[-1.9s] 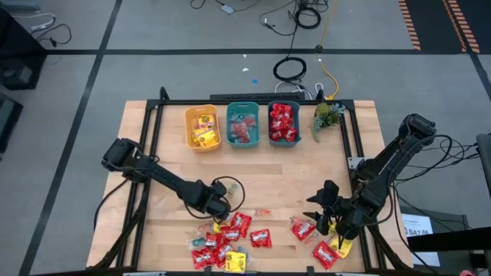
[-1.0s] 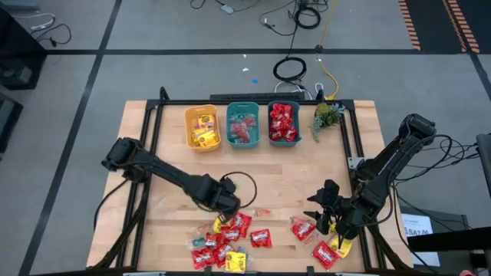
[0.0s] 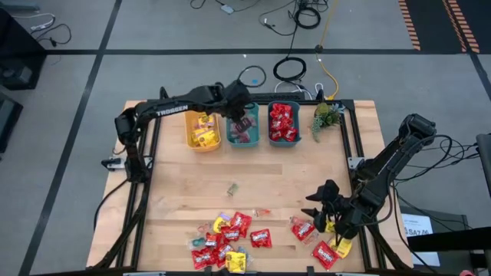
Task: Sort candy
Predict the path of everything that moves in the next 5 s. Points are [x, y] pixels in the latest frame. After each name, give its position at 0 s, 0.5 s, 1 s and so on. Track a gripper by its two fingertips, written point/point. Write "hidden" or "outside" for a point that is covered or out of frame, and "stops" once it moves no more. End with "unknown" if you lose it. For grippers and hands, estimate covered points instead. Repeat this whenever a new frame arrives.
red Skittles packet: [231, 233] [231, 233] [231, 233] [231, 233] [231, 233] [231, 233] [231, 233] hidden hidden hidden [250, 186]
robot's left gripper: [242, 113]/[243, 114] [239, 109]/[240, 110] [241, 112]/[243, 115] [238, 114]/[243, 119] [244, 138]/[247, 144] [234, 180]/[237, 187] [233, 208]/[234, 216] [236, 228]/[235, 236] [231, 230]/[231, 231] [233, 226]/[233, 226] [252, 180]/[252, 181]

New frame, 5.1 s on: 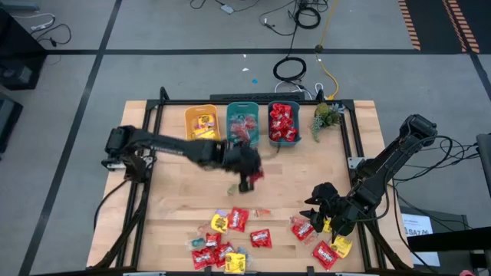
red Skittles packet: [255, 175] [274, 129] [282, 116] stops
red Skittles packet: [238, 219] [238, 219] [238, 219] [238, 219] [238, 219] [238, 219] [238, 219] hidden hidden hidden [272, 153]
robot's left gripper: [258, 169]/[258, 170] [278, 121]/[278, 122] [287, 107]/[290, 113] [285, 108]/[288, 114] [273, 123]/[275, 129] [237, 159]/[240, 166] [237, 200]/[236, 208] [239, 214]/[237, 221] [238, 216]/[238, 216] [239, 208]/[239, 208] [267, 163]/[267, 163]

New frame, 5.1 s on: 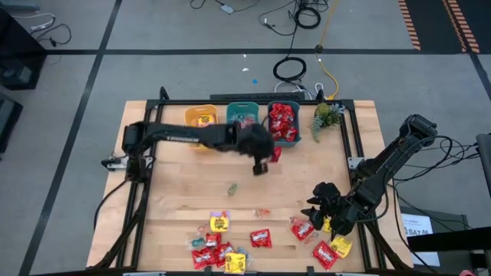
red Skittles packet: [272, 153] [279, 132] [284, 115] stops
yellow candy packet with purple edge: [219, 221] [219, 221] [219, 221] [219, 221] [219, 221] [219, 221] [219, 221] [219, 221] [219, 221] [217, 199] [213, 163]
robot's left gripper: [273, 153]/[273, 153] [280, 123]/[280, 124] [282, 112]/[283, 117] [282, 112]/[283, 117] [263, 117]/[265, 122] [222, 153]/[225, 158] [202, 182]/[207, 186] [223, 210]/[225, 217] [221, 216]/[222, 223] [223, 213]/[223, 213] [214, 171]/[214, 171]

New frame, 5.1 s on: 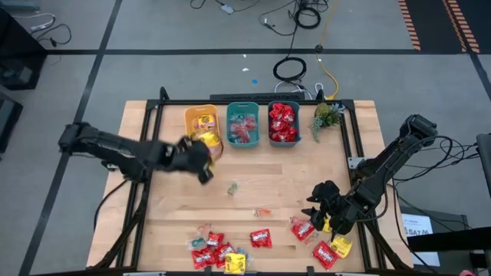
yellow candy packet with purple edge: [212, 156] [206, 120] [205, 117] [205, 117] [204, 119] hidden [203, 120] stops
robot's left gripper: [211, 157]/[211, 157] [203, 118]/[204, 119] [198, 111]/[201, 115] [198, 111]/[201, 115] [200, 112]/[203, 115] [219, 137]/[221, 141] [226, 158]/[229, 162] [233, 185]/[236, 189] [232, 188]/[235, 192] [236, 182]/[236, 182] [249, 154]/[249, 154]

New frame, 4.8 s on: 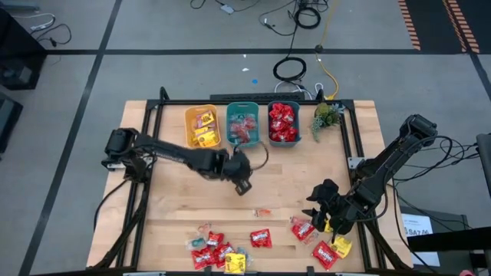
red Skittles packet: [261, 238] [261, 238] [261, 238] [261, 238] [261, 238] [261, 238] [261, 238] [260, 238] [261, 224] [262, 202] [276, 134]
robot's left gripper: [243, 171]/[243, 171] [246, 122]/[247, 122] [241, 110]/[243, 113] [240, 114]/[242, 118] [249, 154]/[250, 158] [223, 185]/[224, 190] [218, 192]/[219, 197] [219, 197]/[218, 203] [206, 177]/[205, 182] [204, 172]/[202, 177] [204, 172]/[203, 177]
robot's right gripper: [302, 210]/[307, 200] [302, 209]/[307, 201] [299, 203]/[306, 197] [298, 202]/[305, 195] [298, 207]/[302, 195] [297, 223]/[296, 209] [264, 237]/[261, 224] [261, 244]/[260, 231] [260, 235]/[260, 234] [261, 212]/[261, 212] [273, 147]/[273, 146]

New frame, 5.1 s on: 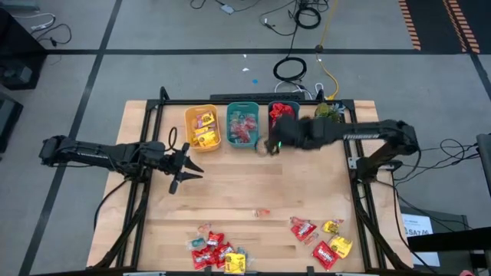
red Skittles packet: [303, 229] [303, 229] [303, 229] [303, 229] [303, 229] [303, 229] [303, 229] [303, 229] [305, 225] [304, 195] [301, 160]
robot's right gripper: [279, 134]/[279, 134] [287, 110]/[288, 109] [285, 107]/[294, 105] [284, 109]/[294, 105] [294, 136]/[304, 132] [301, 188]/[310, 184] [303, 227]/[312, 222] [305, 233]/[313, 227] [309, 227]/[309, 227] [315, 204]/[316, 204] [293, 135]/[294, 135]

